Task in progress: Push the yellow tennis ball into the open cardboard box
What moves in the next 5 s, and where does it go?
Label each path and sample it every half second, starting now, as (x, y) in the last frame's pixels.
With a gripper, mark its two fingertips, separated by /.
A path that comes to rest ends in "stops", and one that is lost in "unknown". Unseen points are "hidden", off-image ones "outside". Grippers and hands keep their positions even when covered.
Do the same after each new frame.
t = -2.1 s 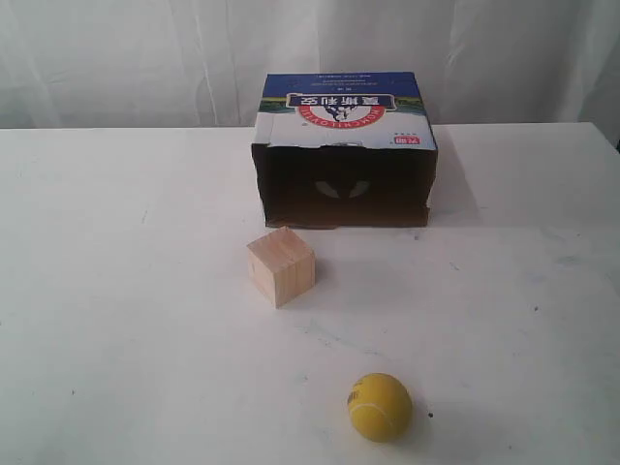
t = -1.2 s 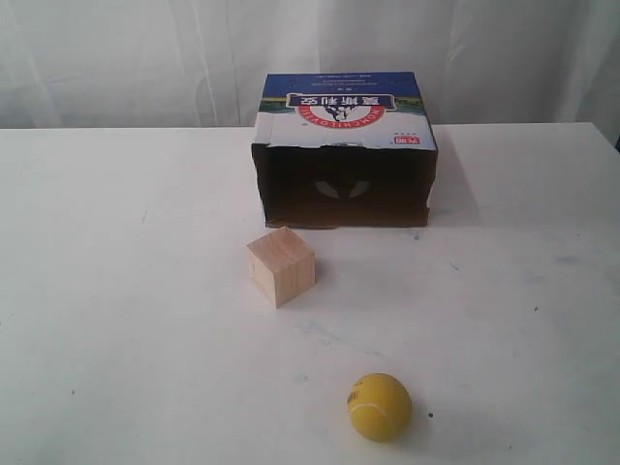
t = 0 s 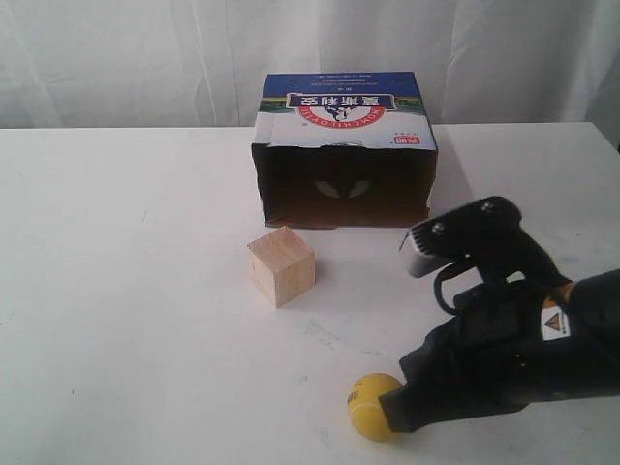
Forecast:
yellow tennis ball: (380, 408) (378, 405) (376, 401) (383, 389) (396, 369) (420, 347) (429, 332) (425, 326) (411, 329) (397, 330) (398, 317)
robot's right gripper: (407, 373)/(407, 373) (384, 397)/(384, 397) (373, 396)/(374, 396) (380, 370)/(380, 370) (394, 328)/(394, 328) (408, 314)/(408, 314) (422, 308)/(422, 308) (406, 252)/(406, 252) (422, 295)/(422, 295) (395, 320)/(395, 320) (404, 284)/(404, 284)

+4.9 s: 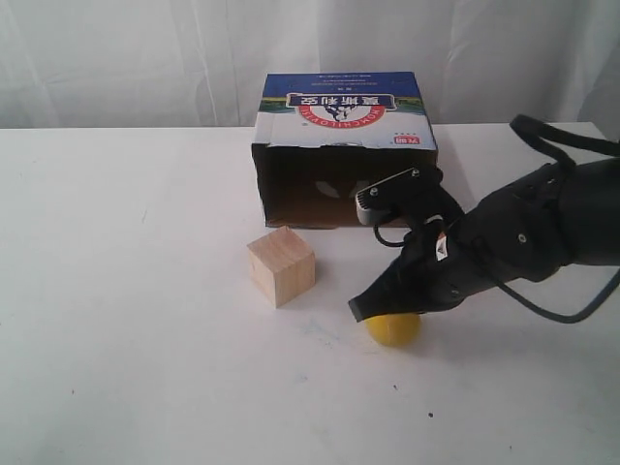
yellow tennis ball: (392, 319) (418, 308) (456, 309) (449, 301) (441, 287) (432, 272) (412, 238) (386, 202) (368, 178) (342, 150) (311, 144)
robot's right gripper: (395, 295)/(395, 295) (419, 250)/(419, 250) (448, 297)/(448, 297) (439, 284)/(439, 284) (436, 246)/(436, 246) (460, 291)/(460, 291) (410, 60)/(410, 60) (437, 181)/(437, 181) (437, 246)/(438, 246) (453, 264)/(453, 264) (481, 282)/(481, 282)

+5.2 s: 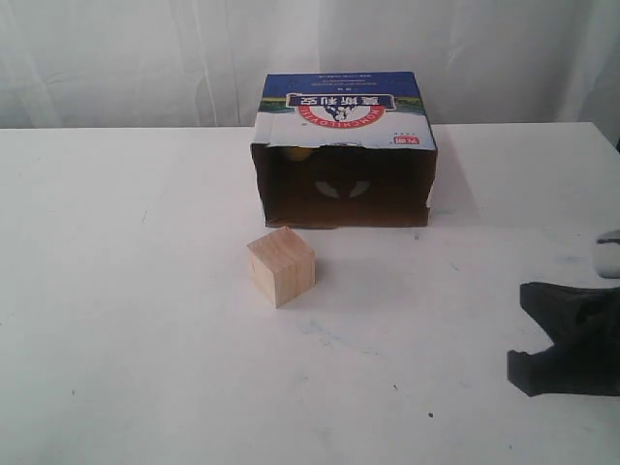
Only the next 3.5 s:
yellow tennis ball: (298, 143) (302, 155) (307, 162) (300, 158) (301, 147) (294, 140) stops
robot's right gripper: (527, 295)/(527, 295) outside outside outside outside outside stops

